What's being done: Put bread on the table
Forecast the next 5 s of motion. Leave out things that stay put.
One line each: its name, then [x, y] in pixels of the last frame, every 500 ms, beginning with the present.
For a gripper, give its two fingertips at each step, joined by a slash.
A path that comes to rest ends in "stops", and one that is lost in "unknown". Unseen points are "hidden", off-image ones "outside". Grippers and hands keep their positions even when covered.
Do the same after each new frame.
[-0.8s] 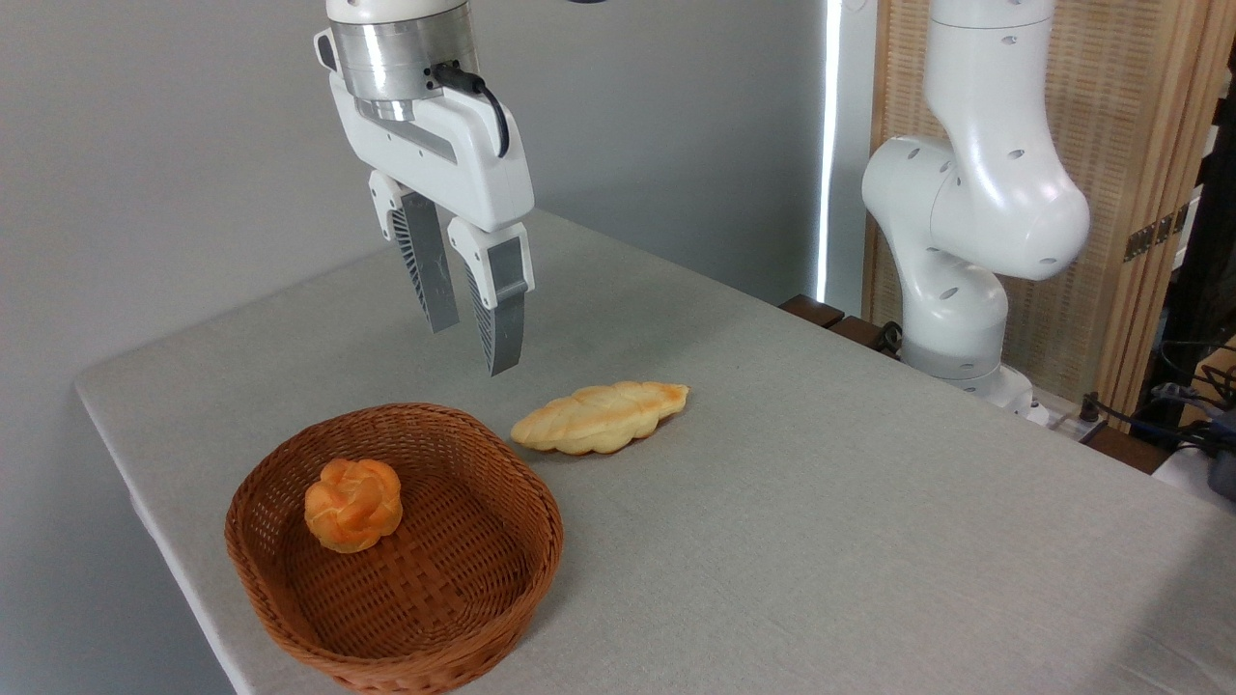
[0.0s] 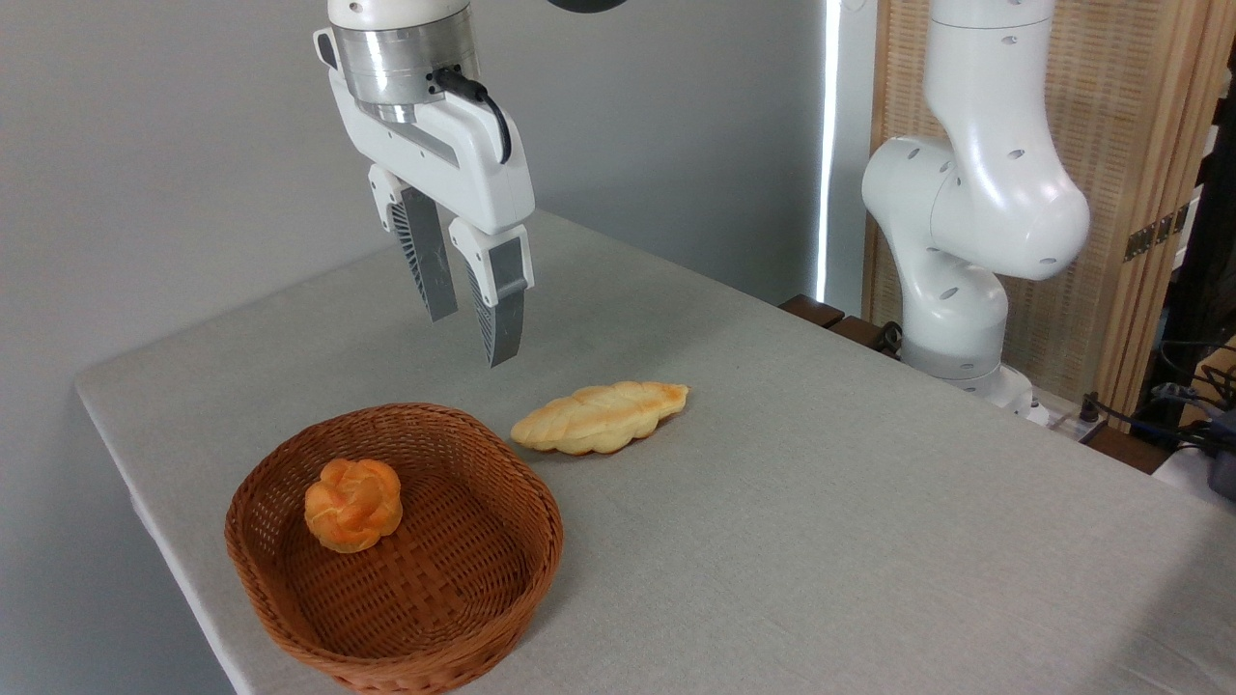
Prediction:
round orange bread roll: [353, 504] [353, 504] [353, 504] [353, 504] [353, 504] [352, 504] [353, 505] [353, 506] [351, 503] [360, 466] [477, 409]
robot gripper: [442, 317]/[500, 361] [427, 325]/[482, 372] [404, 354]/[453, 404] [376, 415]/[417, 466] [361, 458]/[397, 507] [344, 466]/[374, 511] [340, 476]/[369, 523] [343, 488]/[365, 522] [343, 489]/[361, 514] [349, 447]/[371, 472] [466, 393]/[491, 415]

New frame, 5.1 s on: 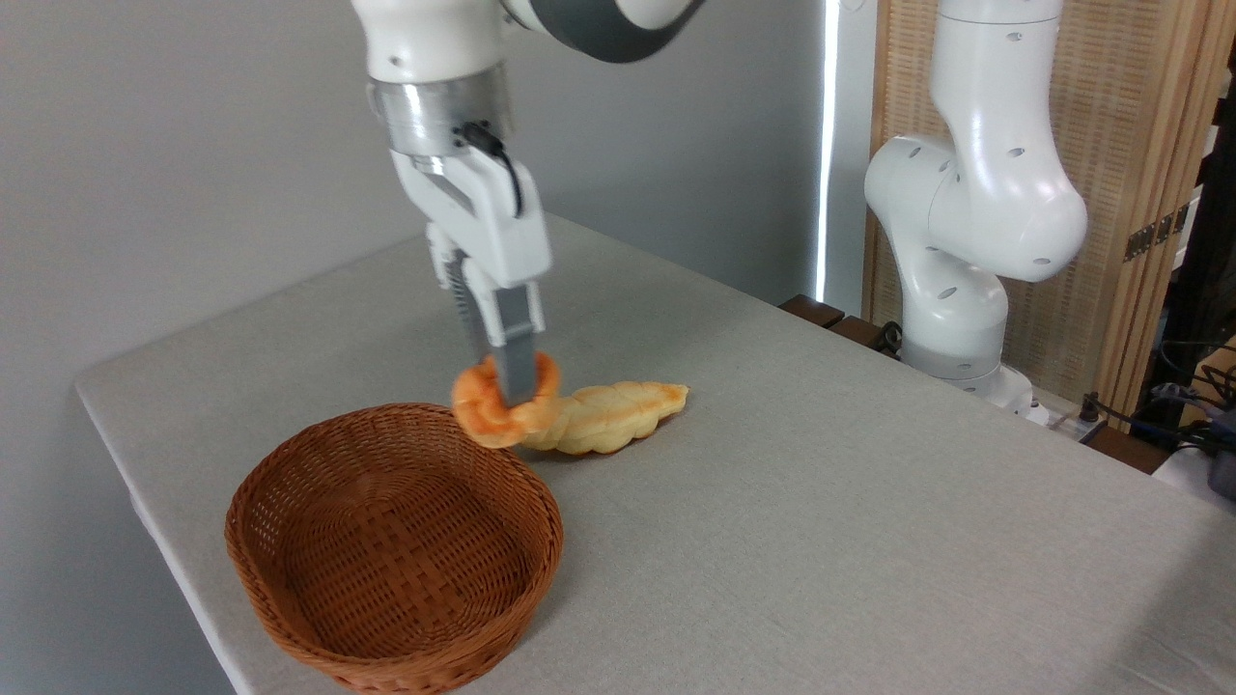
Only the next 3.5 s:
round orange bread roll: [506, 398] [618, 419] [623, 422] [635, 434] [667, 470] stops
robot gripper: [494, 382]/[519, 404] [603, 407]/[626, 427] [610, 412]/[632, 432] [614, 413]/[638, 438] [597, 397]/[634, 440] [542, 370]/[590, 414] [490, 355]/[546, 397] [437, 341]/[501, 380]

